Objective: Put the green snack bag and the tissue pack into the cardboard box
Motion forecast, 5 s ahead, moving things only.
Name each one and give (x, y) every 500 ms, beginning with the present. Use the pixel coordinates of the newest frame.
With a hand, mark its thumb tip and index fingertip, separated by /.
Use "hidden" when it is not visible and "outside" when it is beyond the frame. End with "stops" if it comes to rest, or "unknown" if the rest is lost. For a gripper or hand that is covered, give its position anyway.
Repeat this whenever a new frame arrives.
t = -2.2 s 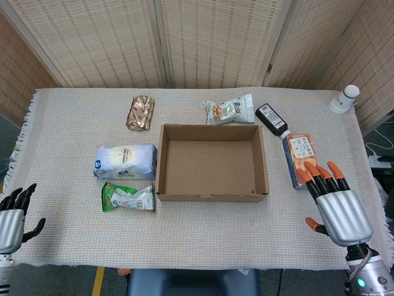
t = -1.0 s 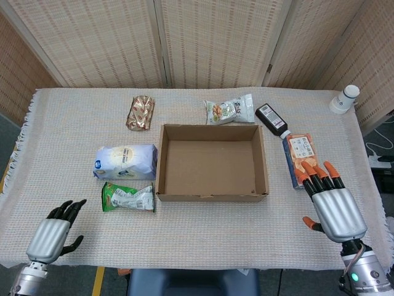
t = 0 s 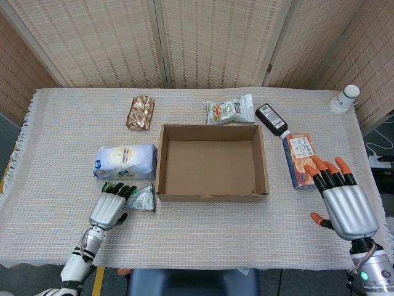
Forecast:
green snack bag: (127, 197) (127, 197) (126, 198) (115, 198) (112, 190) (162, 174) (198, 166) (206, 174) (206, 186) stops
left robot hand: (126, 215)/(135, 187) (126, 210)/(134, 187) (124, 209)/(129, 191) (111, 209)/(117, 192) (109, 201)/(117, 183) (160, 185)/(169, 166) (195, 176)/(204, 157) (188, 168)/(199, 143) (160, 162)/(173, 130) (126, 172)/(131, 145) (119, 177)/(127, 143)
right robot hand: (312, 215)/(305, 166) (313, 213)/(308, 166) (314, 213)/(309, 165) (315, 212)/(310, 165) (313, 212)/(308, 165) (317, 211)/(313, 162) (322, 209)/(320, 160) (322, 209)/(321, 160) (320, 210)/(318, 161) (317, 210)/(314, 162) (318, 210)/(314, 162)

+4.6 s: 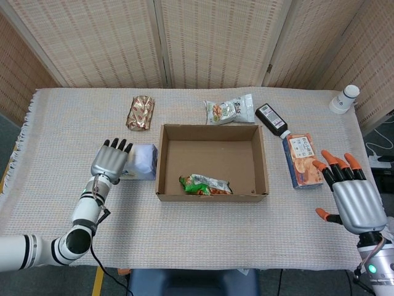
pale blue tissue pack: (125, 162) (125, 162) (125, 162) (124, 163) (102, 150) (115, 128) (156, 124) (206, 146) (199, 149) (195, 149) (195, 149)
left robot hand: (126, 172)/(131, 144) (117, 178)/(126, 142) (114, 176)/(121, 142) (111, 175)/(116, 149) (99, 155)/(105, 128) (111, 136)/(119, 105) (152, 133)/(163, 99) (204, 152)/(214, 123) (199, 150)/(212, 111) (139, 136)/(149, 92) (89, 166)/(95, 122)
right robot hand: (317, 210)/(314, 162) (318, 210)/(314, 162) (319, 208)/(316, 161) (318, 208)/(316, 162) (320, 207)/(317, 160) (321, 207)/(319, 159) (322, 206)/(320, 158) (326, 206)/(326, 158) (327, 207)/(326, 159) (323, 209)/(321, 161) (320, 212)/(317, 164)

